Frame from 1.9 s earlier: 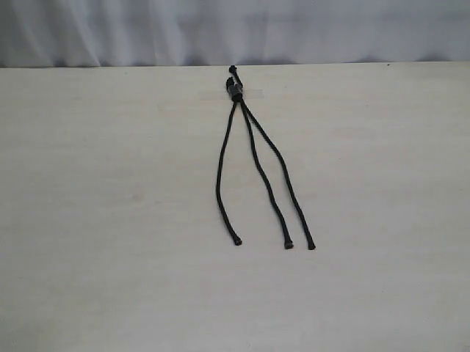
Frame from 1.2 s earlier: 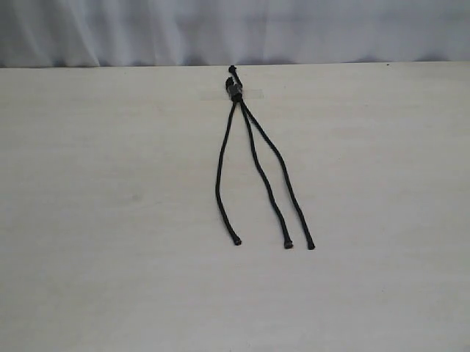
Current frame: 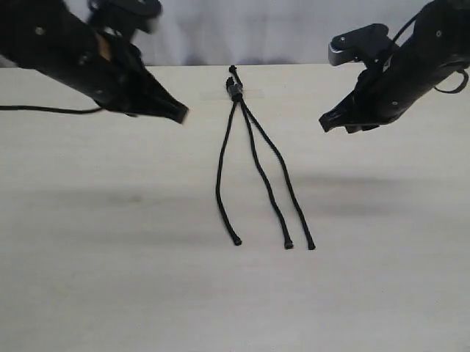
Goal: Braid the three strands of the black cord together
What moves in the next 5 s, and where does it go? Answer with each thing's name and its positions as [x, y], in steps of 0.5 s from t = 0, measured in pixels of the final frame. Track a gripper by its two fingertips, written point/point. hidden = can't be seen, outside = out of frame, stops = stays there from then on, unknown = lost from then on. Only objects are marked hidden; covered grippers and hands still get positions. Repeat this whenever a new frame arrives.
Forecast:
black three-strand cord: [256, 163] [256, 163] [256, 163] [251, 162] [238, 154] [227, 152] [225, 155] [225, 155] [225, 155] [226, 155] [246, 140]
robot's left gripper: [160, 108]/[160, 108] [253, 175]/[278, 191] [264, 194]/[291, 207] [261, 199]/[262, 200] [242, 133]/[243, 133] [148, 159]/[149, 159] [139, 154]/[162, 168] [134, 71]/[134, 71] outside stops
robot's right gripper: [352, 127]/[354, 126] [386, 118]/[388, 118] [379, 117]/[382, 116] [379, 116]/[382, 116] [379, 116]/[381, 116] [378, 114]/[380, 114] [379, 111]/[381, 111] [275, 131]/[299, 125] [206, 202]/[232, 186] [225, 218]/[230, 214] [294, 103]/[297, 101]

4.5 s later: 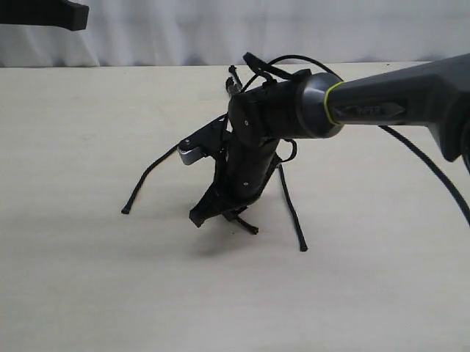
black three-strand cord: [226, 155] [246, 140] [271, 155] [273, 154] [274, 154] [275, 154] [275, 154] [276, 154] [267, 153] [244, 153] [236, 155]
robot's right gripper: [225, 218]/[230, 214] [294, 103]/[297, 101] [343, 153]/[346, 152] [357, 151]/[360, 150] [354, 153]/[373, 148] [347, 125]/[365, 120] [297, 174]/[310, 169] [281, 189]/[303, 180] [279, 157]/[282, 156] [226, 165]/[229, 164] [208, 159]/[211, 160]

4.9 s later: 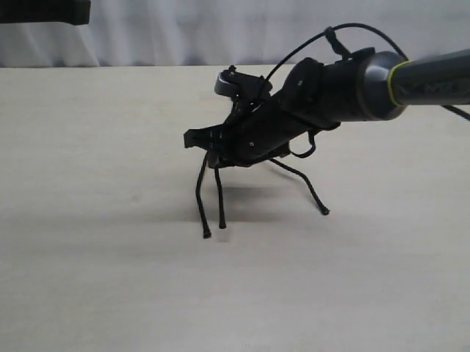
black three-strand cord: [237, 155] [233, 155] [225, 156] [219, 157] [219, 157] [225, 159] [230, 160] [229, 160] [226, 159] stops
robot's right gripper: [210, 163]/[214, 163] [201, 162]/[204, 163] [166, 182]/[182, 184] [133, 196]/[172, 186] [132, 213]/[170, 200] [174, 226]/[209, 205] [166, 210]/[201, 191] [199, 212]/[201, 210] [167, 212]/[169, 210] [173, 164]/[175, 162] [192, 206]/[194, 204]

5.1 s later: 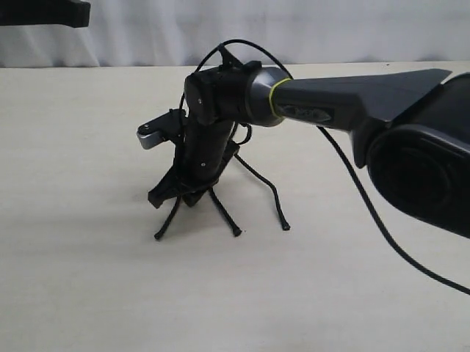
robot's right gripper: [188, 204]/[191, 203] [176, 174]/[179, 172] [201, 216]/[223, 199] [253, 148]/[255, 146] [262, 174]/[263, 171] [229, 206]/[230, 204] [250, 171]/[251, 169] [272, 176]/[274, 174] [263, 133]/[280, 118] [339, 17]/[343, 15] outside

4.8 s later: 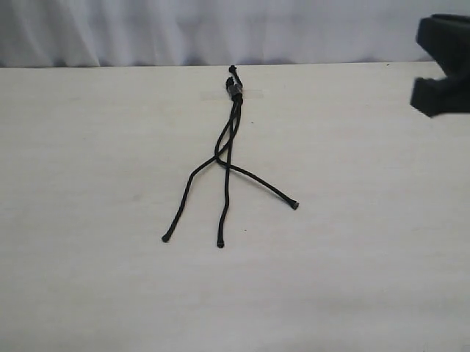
robot's right gripper: [423, 30]/[427, 29] outside outside outside outside outside outside outside [468, 199]/outside outside outside

